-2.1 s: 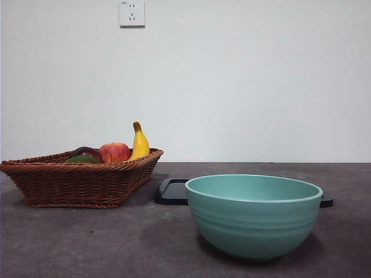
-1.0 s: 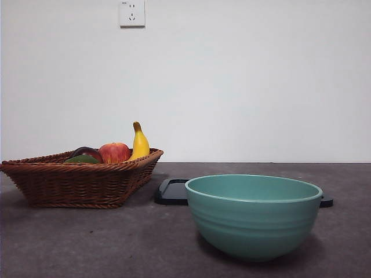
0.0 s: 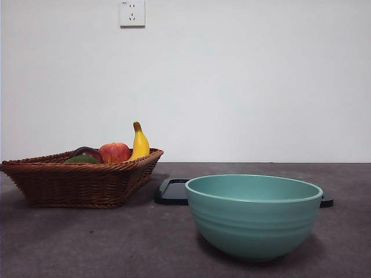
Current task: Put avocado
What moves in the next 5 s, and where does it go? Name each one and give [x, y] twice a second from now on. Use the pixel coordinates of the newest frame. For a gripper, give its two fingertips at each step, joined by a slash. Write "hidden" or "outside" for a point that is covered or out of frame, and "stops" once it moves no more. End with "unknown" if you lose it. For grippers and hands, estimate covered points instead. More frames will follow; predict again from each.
green avocado: [82, 170] [82, 170] [82, 170] [82, 170] [82, 170] [93, 131] [166, 104] [233, 156] [256, 202] [260, 210] [261, 210]
left gripper: outside outside [16, 83]/[56, 63] [58, 129]/[96, 123] [61, 174]/[98, 173] [80, 132]/[110, 133] [150, 105]/[189, 102] [217, 157]/[260, 160] [239, 201]/[284, 208] [236, 146]/[282, 140] [169, 64]/[206, 44]

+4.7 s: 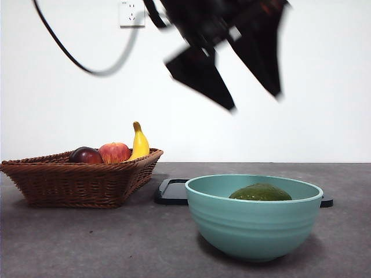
green avocado: [261, 210] [261, 210] [261, 210] [261, 210] [261, 210] [238, 204] [238, 154] [237, 156] [235, 171] stops
teal bowl: [254, 216] [254, 216] [254, 216] [254, 216] [254, 216] [244, 213] [238, 159] [235, 158] [234, 173] stops
left gripper: [234, 110]/[278, 97] [130, 37]/[162, 12] [101, 71]/[130, 29] [90, 83]/[119, 35] stops
right gripper: outside outside [343, 30]/[370, 45] [299, 108]/[331, 119] [272, 181]/[290, 184] [270, 194]/[278, 193] [265, 146]/[271, 145] [260, 149]/[265, 148] [258, 160]/[268, 159] [280, 97]/[293, 101] [315, 36]/[330, 46]

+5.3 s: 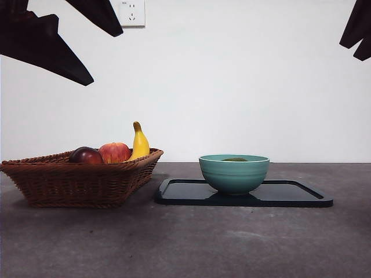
left gripper: [90, 83]/[119, 35] [100, 65]/[108, 57] [101, 64]/[107, 58] outside outside outside outside outside outside outside outside
right gripper: [344, 46]/[358, 58] [349, 50]/[355, 55] [349, 50]/[355, 55] [349, 50]/[355, 55] [349, 50]/[355, 55] [349, 50]/[355, 55] [349, 50]/[355, 55] [354, 38]/[360, 43] outside outside outside

